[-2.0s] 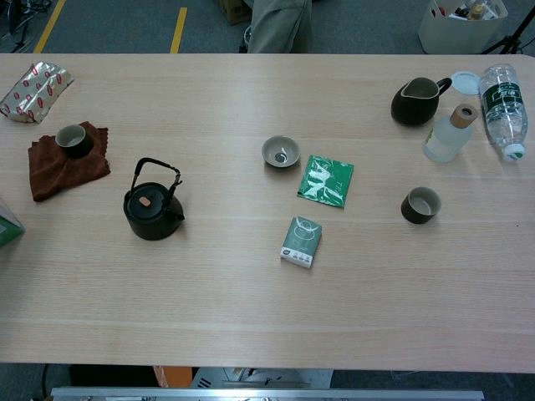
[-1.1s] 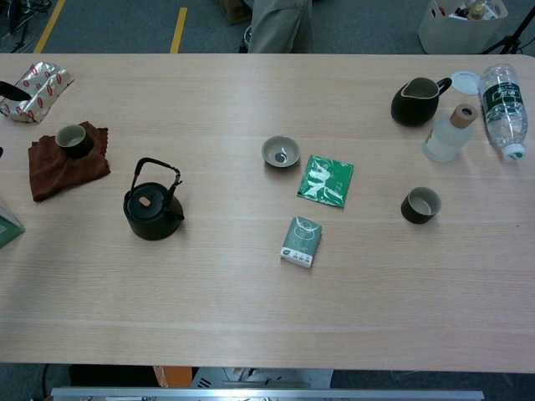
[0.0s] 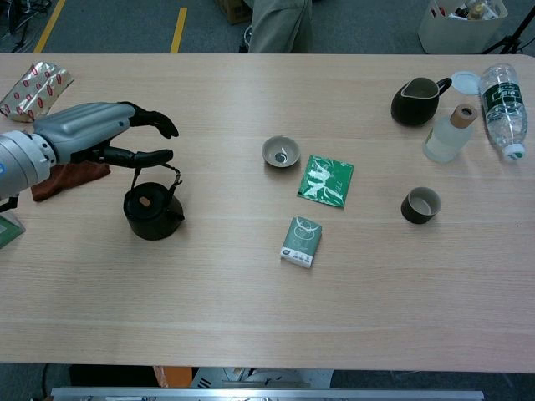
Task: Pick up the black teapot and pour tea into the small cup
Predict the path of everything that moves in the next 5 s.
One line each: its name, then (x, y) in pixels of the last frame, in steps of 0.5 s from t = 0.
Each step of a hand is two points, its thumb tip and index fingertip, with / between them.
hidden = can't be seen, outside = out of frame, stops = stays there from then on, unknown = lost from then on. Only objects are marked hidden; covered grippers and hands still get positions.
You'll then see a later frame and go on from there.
left robot hand: (171, 154)/(176, 134) (189, 170)/(184, 156) (192, 176)/(183, 166) (193, 176)/(179, 172) (166, 177)/(153, 171) (144, 190)/(134, 180) (151, 219)/(136, 211) (155, 226)/(140, 218) (159, 231)/(144, 226) stops

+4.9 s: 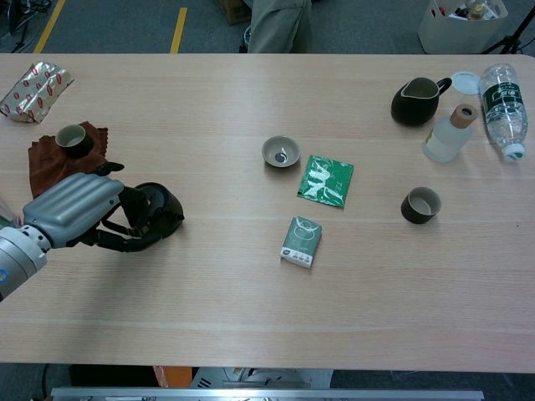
black teapot: (148, 211) (148, 211) (148, 211) (148, 211) (148, 211) (148, 211) (148, 212) (149, 214) (151, 216) (149, 224) (140, 210)
left robot hand: (159, 236)/(143, 226) (157, 236)/(141, 226) (157, 236)/(142, 227) (155, 239)/(140, 228) (154, 244)/(139, 231) (154, 251)/(138, 238) (155, 256)/(138, 245) (161, 252)/(134, 248) (169, 230)/(139, 234) (170, 206)/(142, 211) (162, 186)/(133, 190)

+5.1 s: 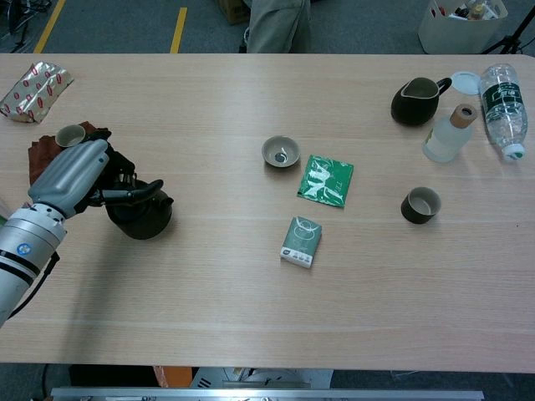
black teapot: (138, 204) (129, 188) (128, 180) (118, 168) (108, 161) (114, 167) (119, 175) (119, 177) (117, 177) (115, 176) (113, 172)
small dark teacup: (420, 206) (420, 206) (420, 206) (420, 206) (420, 206) (420, 206) (420, 206) (420, 206) (421, 206) (413, 203) (388, 191)
left robot hand: (160, 182)/(130, 185) (146, 159)/(118, 167) (134, 156)/(109, 157) (124, 153)/(101, 147) (115, 144)/(89, 138) (122, 149)/(96, 144) (127, 158)/(103, 153) (127, 161)/(103, 156) (126, 161)/(101, 156) (123, 160)/(98, 154) (119, 155)/(95, 150)
right robot hand: outside outside outside (490, 150)/(462, 101) (438, 160)/(404, 115) (462, 186)/(424, 142) (472, 211)/(434, 169) (454, 219)/(418, 179) (440, 219)/(409, 185) (428, 216)/(402, 187) (403, 204)/(377, 175)

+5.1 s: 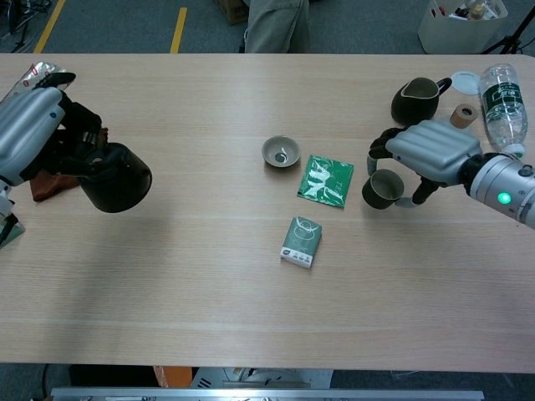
black teapot: (113, 171) (106, 167) (101, 166) (97, 169) (92, 171) (90, 171) (88, 170) (96, 168) (117, 164) (143, 158) (158, 158)
small dark teacup: (383, 189) (317, 182) (265, 180) (241, 188) (232, 197) (229, 200) stops
left robot hand: (118, 155)/(94, 149) (113, 149)/(88, 143) (110, 148)/(85, 142) (105, 151)/(81, 145) (99, 154)/(77, 147) (98, 155)/(75, 149) (96, 155)/(73, 148) (106, 155)/(84, 146) (130, 150)/(111, 143) (159, 144)/(145, 140) (181, 149)/(166, 144)
right robot hand: (398, 202)/(372, 173) (333, 194)/(303, 165) (280, 190)/(252, 164) (256, 196)/(228, 173) (248, 202)/(220, 183) (245, 208)/(215, 183) (248, 194)/(208, 157) (292, 148)/(248, 99) (386, 109)/(347, 47) (499, 87)/(468, 12) (533, 84)/(512, 8)

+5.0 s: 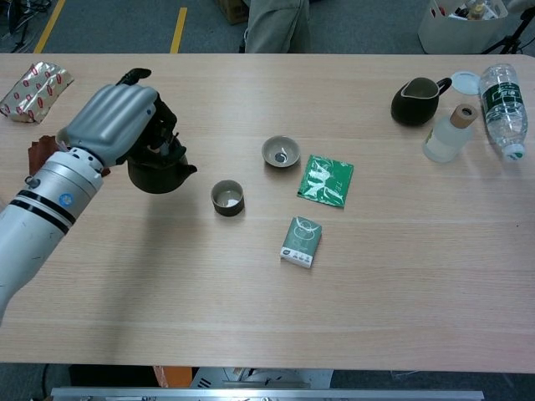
black teapot: (158, 158) (170, 162) (178, 162) (186, 161) (190, 159) (189, 157) (186, 154) (185, 154) (186, 157) (180, 158) (156, 157)
left robot hand: (181, 149)/(166, 144) (195, 158)/(183, 150) (205, 162)/(194, 153) (215, 164)/(204, 155) (219, 165)/(210, 155) (219, 165)/(211, 155) (215, 162)/(209, 152) (214, 162)/(207, 152) (214, 160)/(204, 150) (205, 152)/(191, 145) (174, 147)/(157, 141)

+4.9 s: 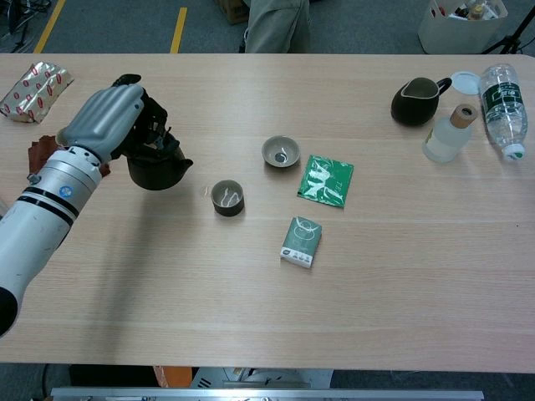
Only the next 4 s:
black teapot: (157, 154) (150, 170) (148, 175) stops
left robot hand: (176, 144)/(159, 138) (166, 160)/(149, 153) (163, 165)/(146, 159) (159, 168)/(145, 163) (162, 165)/(149, 161) (168, 161)/(161, 147) (171, 148)/(169, 122) (100, 139)/(106, 96) (18, 154)/(21, 104)

